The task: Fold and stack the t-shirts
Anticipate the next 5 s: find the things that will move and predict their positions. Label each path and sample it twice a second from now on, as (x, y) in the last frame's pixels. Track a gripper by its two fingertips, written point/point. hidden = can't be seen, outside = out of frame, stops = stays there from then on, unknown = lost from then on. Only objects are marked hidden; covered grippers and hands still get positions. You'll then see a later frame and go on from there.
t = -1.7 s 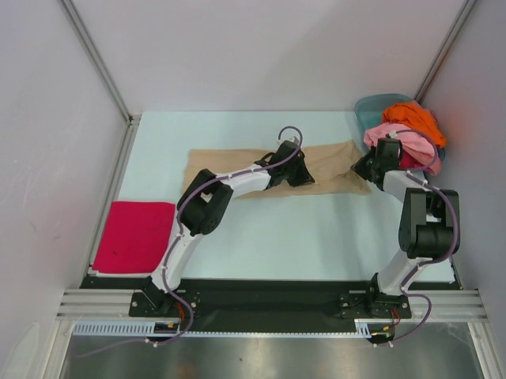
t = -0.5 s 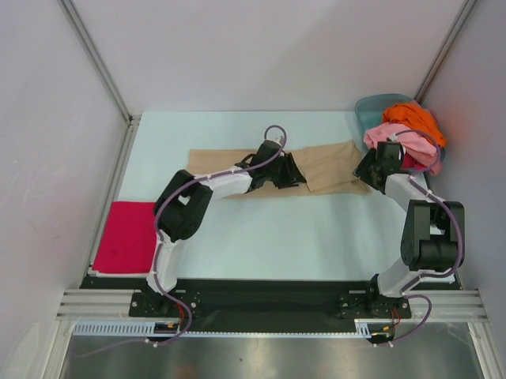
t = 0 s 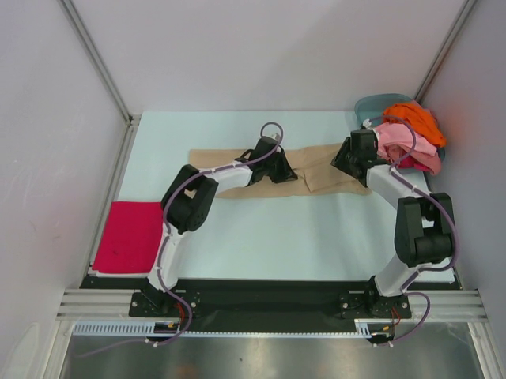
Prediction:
tan t-shirt: (278, 172) (278, 172) (277, 172) (277, 172) (277, 172) (277, 172) (275, 172) (273, 170) (271, 168) stops
robot's left gripper: (297, 178)/(297, 178) (297, 170)/(297, 170) (286, 175)/(290, 173) (253, 163)/(274, 161) (224, 159)/(246, 170) (231, 157)/(247, 172) (225, 154)/(243, 166) (215, 154)/(235, 163) (217, 156)/(237, 166) (222, 161)/(241, 169) (222, 172)/(241, 179)
robot's right gripper: (334, 161)/(341, 165) (320, 164)/(335, 174) (318, 154)/(339, 166) (312, 146)/(334, 158) (313, 158)/(332, 172) (315, 161)/(333, 176) (313, 163)/(330, 177) (308, 158)/(326, 170) (301, 152)/(321, 163) (300, 147)/(320, 157) (299, 141)/(319, 151)

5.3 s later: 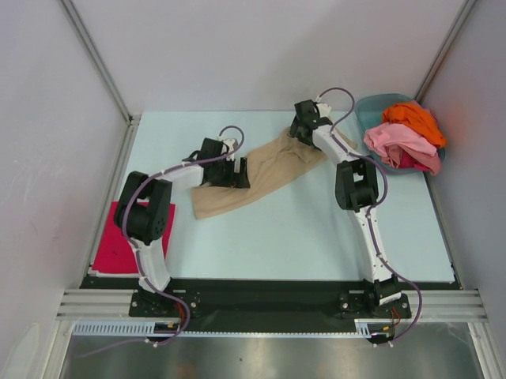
tan t-shirt: (269, 170) (280, 185) (289, 199) (289, 201) (289, 201) (289, 201) (289, 201) (289, 201) (285, 201) stops
robot's left gripper: (230, 187)/(250, 188) (265, 220)/(284, 212) (287, 241)/(305, 227) (286, 242)/(302, 227) (276, 224)/(296, 214) (245, 241)/(264, 241) (249, 256)/(261, 258) (262, 259)/(268, 260) (259, 267)/(259, 267) (248, 273)/(256, 272) (253, 273)/(258, 273)
robot's right gripper: (296, 137)/(316, 146) (288, 142)/(310, 143) (268, 153)/(289, 146) (266, 148)/(287, 144) (264, 147)/(285, 144) (287, 134)/(313, 135) (318, 238)/(331, 240) (321, 264)/(331, 268) (317, 268)/(326, 272) (315, 271)/(324, 275) (316, 276)/(320, 278)

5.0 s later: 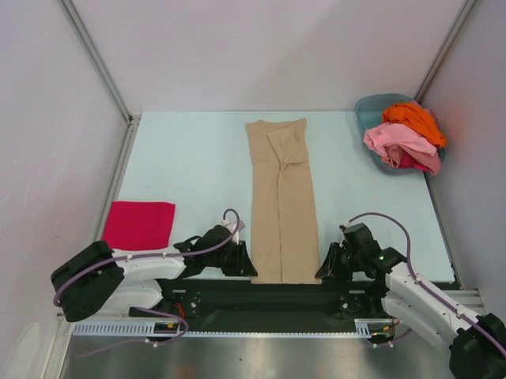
tan t-shirt: (283, 202) (281, 204) (281, 201) (280, 187) (279, 174) stops
robot's left gripper: (253, 274)/(257, 274) (249, 275)/(249, 275) (252, 269)/(252, 269) (253, 193)/(253, 193) (252, 182)/(252, 182) (252, 179)/(252, 179) (249, 178)/(252, 176) (240, 171)/(249, 168) (268, 197)/(274, 196) (260, 160)/(266, 157) (245, 188)/(256, 187)
robot's right gripper: (316, 277)/(320, 278) (318, 280)/(318, 280) (316, 268)/(316, 268) (309, 196)/(309, 196) (310, 176)/(310, 176) (309, 177)/(309, 177) (309, 171)/(309, 172) (315, 164)/(325, 169) (294, 193)/(300, 194) (290, 158)/(295, 159) (303, 176)/(318, 181)

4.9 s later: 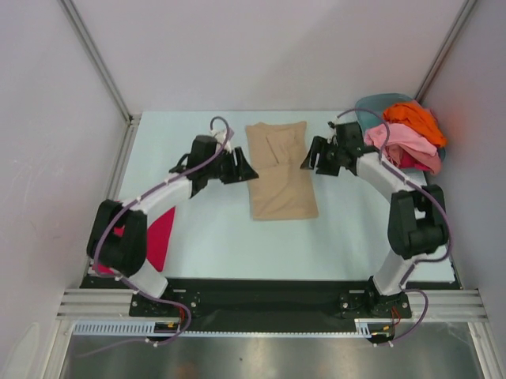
tan t-shirt: (281, 172) (280, 172) (281, 174) (284, 181) stops
robot's left gripper: (247, 178)/(257, 176) (251, 211)/(260, 209) (254, 215)/(263, 213) (252, 223)/(254, 223) (248, 199)/(259, 197) (250, 185)/(259, 182) (255, 181)/(257, 180) (240, 185)/(250, 183) (242, 240)/(252, 232) (259, 238)/(261, 229) (258, 233)/(259, 226)
robot's right gripper: (302, 167)/(316, 172) (310, 205)/(321, 209) (313, 213)/(317, 215) (318, 229)/(318, 229) (316, 198)/(326, 201) (312, 182)/(317, 183) (314, 180)/(315, 180) (316, 177)/(332, 180) (321, 224)/(334, 234) (320, 224)/(326, 237) (318, 224)/(323, 236)

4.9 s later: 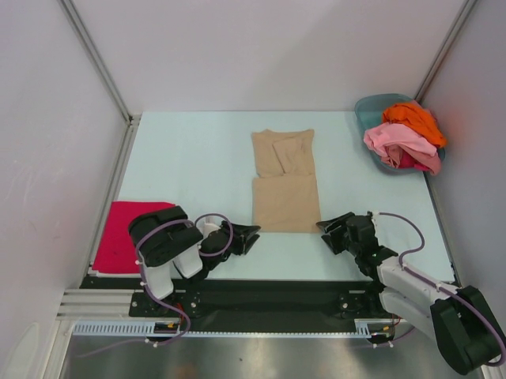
tan t-shirt: (285, 182) (285, 182) (285, 182) (288, 182) (288, 187) (289, 190) (289, 191) (289, 190) (287, 183) (287, 173) (287, 169)
robot's left gripper: (258, 234)/(259, 226) (256, 229)/(256, 223) (258, 226)/(258, 224) (260, 220)/(260, 220) (263, 225)/(263, 225) (261, 225)/(261, 225) (263, 223)/(263, 223) (263, 223)/(263, 223) (256, 193)/(256, 193) (261, 156)/(261, 156) (262, 145)/(262, 145)
robot's right gripper: (318, 224)/(323, 236) (317, 223)/(321, 233) (318, 226)/(320, 231) (324, 232)/(324, 232) (328, 230)/(328, 230) (331, 229)/(331, 229) (331, 230)/(331, 230) (331, 230)/(331, 230) (325, 202)/(325, 202) (316, 153)/(316, 153) (316, 144)/(316, 144)

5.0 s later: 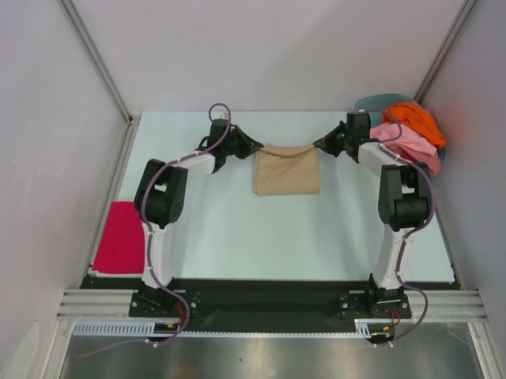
robot's left gripper: (262, 146)/(262, 146) (259, 139)/(259, 139) (259, 138)/(259, 138) (248, 142)/(254, 134) (273, 150)/(274, 149) (260, 176)/(263, 175) (266, 180)/(269, 178) (258, 168)/(264, 164) (244, 157)/(251, 154) (218, 173)/(230, 169) (204, 203)/(218, 192)
robot's right gripper: (316, 144)/(316, 144) (314, 139)/(314, 139) (314, 139)/(314, 139) (316, 134)/(323, 141) (304, 145)/(306, 147) (317, 152)/(318, 154) (302, 168)/(304, 170) (310, 159)/(312, 161) (310, 140)/(313, 143) (313, 133)/(324, 139) (268, 186)/(288, 173)

